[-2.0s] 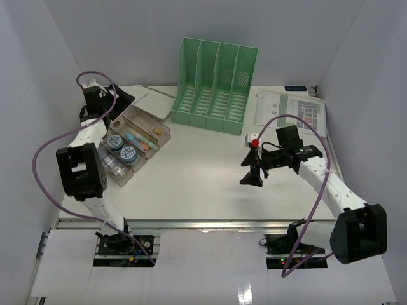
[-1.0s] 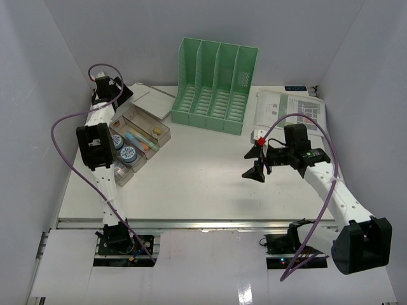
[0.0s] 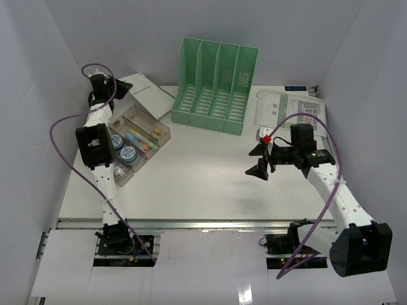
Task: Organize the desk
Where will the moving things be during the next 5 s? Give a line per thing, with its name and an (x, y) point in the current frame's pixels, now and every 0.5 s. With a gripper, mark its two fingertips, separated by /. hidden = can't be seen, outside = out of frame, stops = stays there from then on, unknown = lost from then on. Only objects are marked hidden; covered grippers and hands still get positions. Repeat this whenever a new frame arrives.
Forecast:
white spiral-bound booklet: (148, 95) (137, 73) (159, 66) (178, 62) (179, 68) (186, 74) (186, 76) (186, 78) (184, 81) (181, 83) (181, 83)
robot's left gripper: (131, 85)/(131, 85) (122, 60)/(122, 60) (141, 46)/(142, 46) (165, 45)/(165, 46) (169, 54)/(170, 54) (185, 62)/(185, 62) (182, 63)/(183, 63) (184, 63)/(184, 63) (176, 79)/(193, 84) (153, 77)/(174, 82) (150, 147)/(168, 156)
robot's right gripper: (245, 171)/(248, 154) (247, 170)/(251, 153) (247, 169)/(252, 152) (249, 168)/(253, 151) (249, 168)/(253, 151) (249, 167)/(254, 151) (249, 168)/(255, 151) (250, 167)/(256, 152) (253, 165)/(260, 149) (266, 145)/(275, 129) (268, 130)/(276, 117)

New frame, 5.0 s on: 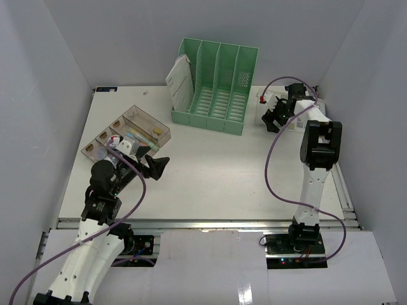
translucent document pouch: (291, 112) (290, 112) (290, 111) (286, 142) (280, 160) (277, 170) stops
robot's left gripper: (150, 147)/(168, 156) (152, 150)/(169, 160) (153, 150)/(170, 160) (173, 159)/(182, 163) (213, 163)/(223, 162) (241, 168)/(253, 161) (221, 169)/(236, 164) (196, 185)/(211, 182) (200, 192)/(213, 188) (223, 191)/(235, 183) (237, 189)/(247, 180)
robot's right gripper: (268, 130)/(276, 117) (272, 126)/(276, 119) (275, 129)/(275, 128) (278, 155)/(278, 155) (272, 164)/(272, 164) (268, 172)/(268, 172) (262, 207)/(262, 185) (258, 204)/(256, 185) (254, 193)/(254, 188) (253, 191)/(253, 189) (248, 193)/(248, 191)

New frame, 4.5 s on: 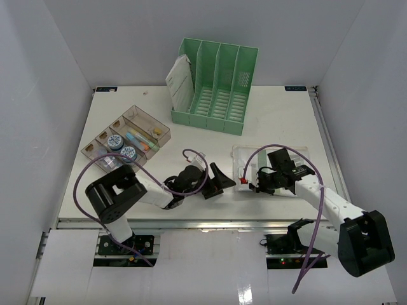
translucent document pouch: (272, 171) (274, 171) (275, 170) (276, 167) (273, 170) (268, 170) (252, 154) (205, 103) (184, 58) (188, 70) (198, 55)
robot's left gripper: (223, 191)/(235, 183) (237, 189)/(247, 180) (218, 173)/(232, 166) (203, 184)/(217, 179) (222, 183)/(236, 174) (237, 181)/(247, 171) (244, 178)/(244, 178) (207, 130)/(207, 130) (188, 73)/(188, 73) (191, 84)/(191, 84) (186, 71)/(186, 71)
robot's right gripper: (253, 191)/(253, 189) (248, 193)/(248, 191) (255, 204)/(255, 183) (248, 186)/(248, 186) (250, 188)/(250, 187) (245, 186)/(245, 185) (243, 191)/(244, 172) (262, 169)/(273, 149) stops

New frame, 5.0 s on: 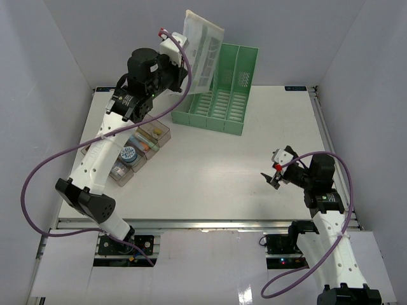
translucent document pouch: (198, 55) (199, 60) (199, 65) (196, 62) (198, 69) (191, 69) (188, 70) (182, 74) (189, 71) (190, 67) (192, 69)
robot's left gripper: (186, 71)/(186, 71) (186, 78)/(186, 78) (177, 78)/(177, 78) (172, 77)/(172, 77) (172, 79)/(172, 79) (167, 81)/(167, 81) (165, 82)/(165, 82) (164, 88)/(164, 88) (175, 86)/(175, 86) (181, 79)/(181, 79) (181, 75)/(181, 75)

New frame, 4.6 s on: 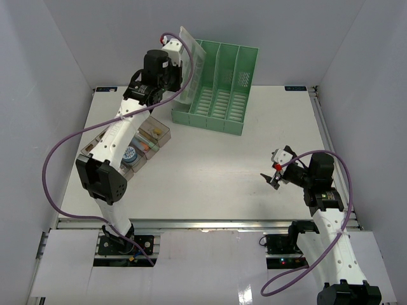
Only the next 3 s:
translucent document pouch: (188, 66) (193, 70) (197, 73) (202, 76) (205, 75) (209, 74) (212, 74)
robot's left gripper: (181, 79)/(181, 79) (181, 75)/(181, 75) (185, 83)/(185, 83) (181, 75)/(198, 78) (186, 72)/(204, 75) (148, 121)/(170, 130) (158, 158)/(176, 168)
robot's right gripper: (260, 173)/(272, 153) (260, 173)/(272, 153) (260, 173)/(272, 153) (260, 173)/(271, 153) (261, 172)/(272, 153) (269, 163)/(286, 151) (278, 157)/(299, 152)

